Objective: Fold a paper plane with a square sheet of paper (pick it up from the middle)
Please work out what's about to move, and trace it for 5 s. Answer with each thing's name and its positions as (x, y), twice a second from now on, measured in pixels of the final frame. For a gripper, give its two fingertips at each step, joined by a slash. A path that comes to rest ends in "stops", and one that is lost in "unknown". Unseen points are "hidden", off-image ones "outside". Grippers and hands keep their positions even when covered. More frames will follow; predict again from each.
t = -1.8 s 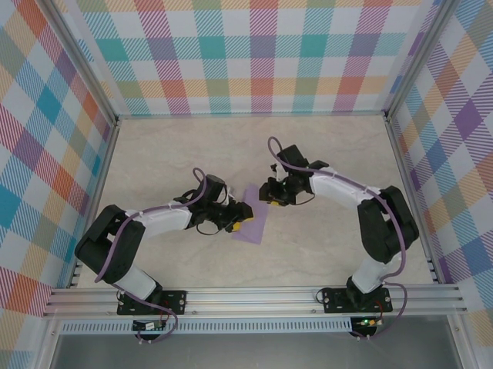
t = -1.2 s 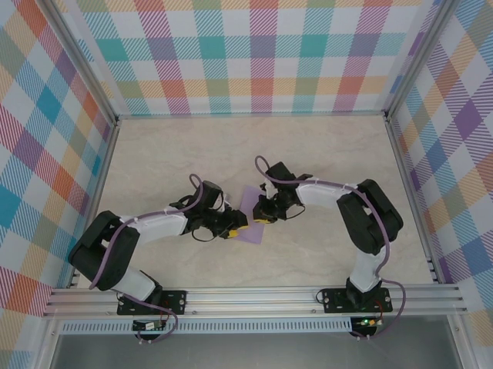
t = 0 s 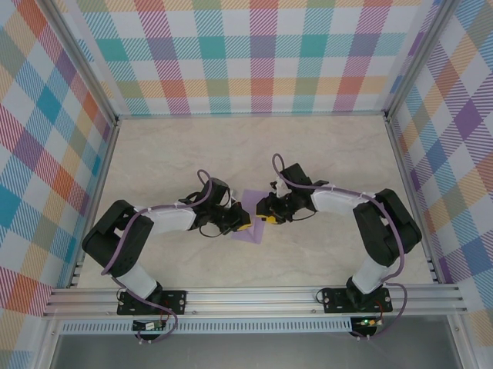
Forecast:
robot's left gripper: (251, 224)/(252, 224) (251, 225)/(251, 225) (250, 225)/(250, 225) (249, 225)/(249, 225) (250, 222)/(252, 220) (253, 219)/(257, 216) (256, 220)/(259, 217) stops
robot's right gripper: (255, 215)/(262, 219) (250, 215)/(255, 219) (249, 218)/(253, 220) (250, 219)/(251, 220) (258, 216)/(259, 216) (262, 212)/(262, 212) (263, 214)/(263, 214) (263, 217)/(263, 217) stops

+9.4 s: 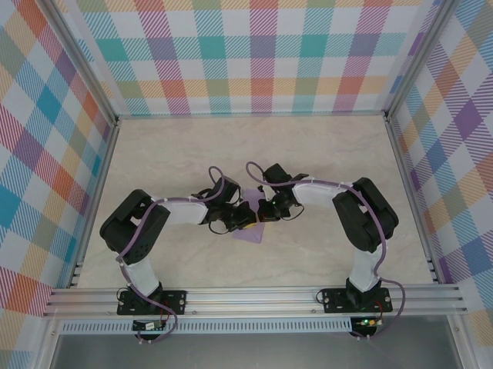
robot's left gripper: (256, 223)/(256, 223) (252, 220)/(253, 220) (238, 209)/(239, 208) (245, 198)/(245, 198) (247, 218)/(247, 218) stops
robot's right gripper: (262, 220)/(262, 220) (262, 220)/(262, 220) (262, 220)/(262, 220) (262, 220)/(262, 220) (262, 220)/(262, 220) (256, 215)/(257, 215) (249, 232)/(249, 232) (253, 234)/(253, 234) (253, 235)/(253, 235) (256, 237)/(256, 237) (259, 240)/(259, 240)

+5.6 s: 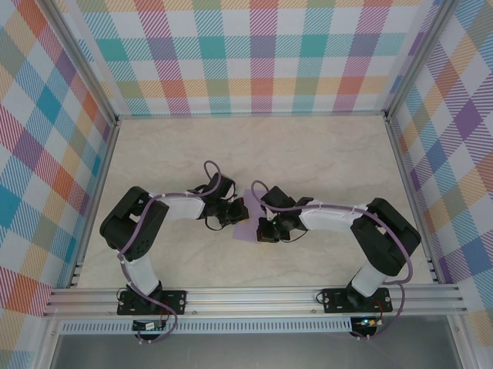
robot's left gripper: (247, 218)/(247, 218) (247, 218)/(247, 218) (247, 219)/(247, 219) (247, 219)/(247, 219) (247, 219)/(247, 219) (247, 218)/(247, 218) (248, 218)/(248, 218) (247, 225)/(250, 224) (254, 226)/(254, 226) (251, 224)/(251, 224) (242, 212)/(242, 212)
robot's right gripper: (259, 240)/(259, 240) (249, 228)/(249, 228) (259, 242)/(259, 242) (253, 231)/(253, 231) (253, 232)/(253, 232) (264, 244)/(264, 244) (258, 236)/(258, 236) (258, 237)/(258, 237) (258, 237)/(258, 237) (259, 237)/(259, 237) (256, 234)/(256, 234)

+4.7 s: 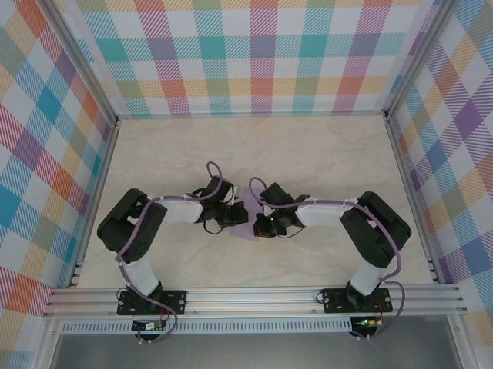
robot's left gripper: (247, 219)/(247, 219) (235, 202)/(235, 202) (224, 189)/(230, 187) (214, 208)/(230, 198) (227, 216)/(243, 204) (233, 219)/(248, 207) (238, 220)/(252, 208) (243, 220)/(253, 212) (247, 219)/(251, 216) (248, 218)/(249, 217) (248, 219)/(248, 219)
robot's right gripper: (257, 235)/(257, 235) (256, 234)/(256, 234) (249, 219)/(258, 220) (255, 212)/(265, 214) (254, 213)/(263, 215) (255, 214)/(260, 215) (260, 215)/(262, 215) (261, 211)/(263, 212) (261, 208)/(265, 209) (259, 212)/(260, 213) (257, 217)/(259, 217)

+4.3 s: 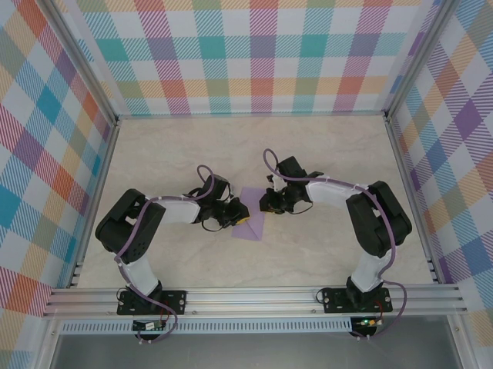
purple paper sheet: (250, 214) (250, 214) (250, 215) (245, 203) (234, 193) (219, 202) (212, 208) (215, 208) stops
robot's left gripper: (248, 218)/(250, 217) (248, 219)/(248, 219) (247, 220)/(247, 220) (247, 215)/(247, 215) (222, 180)/(222, 180) (211, 194)/(211, 194) (235, 210)/(239, 211) (243, 220)/(255, 223) (243, 216)/(253, 216) (235, 196)/(240, 195) (236, 202)/(242, 200)
robot's right gripper: (260, 210)/(263, 210) (258, 217)/(259, 218) (261, 217)/(262, 217) (270, 202)/(277, 204) (277, 190)/(302, 198) (289, 195)/(315, 204) (295, 197)/(321, 208) (293, 198)/(318, 209) (280, 196)/(300, 207) (269, 191)/(286, 201) (253, 193)/(270, 200)

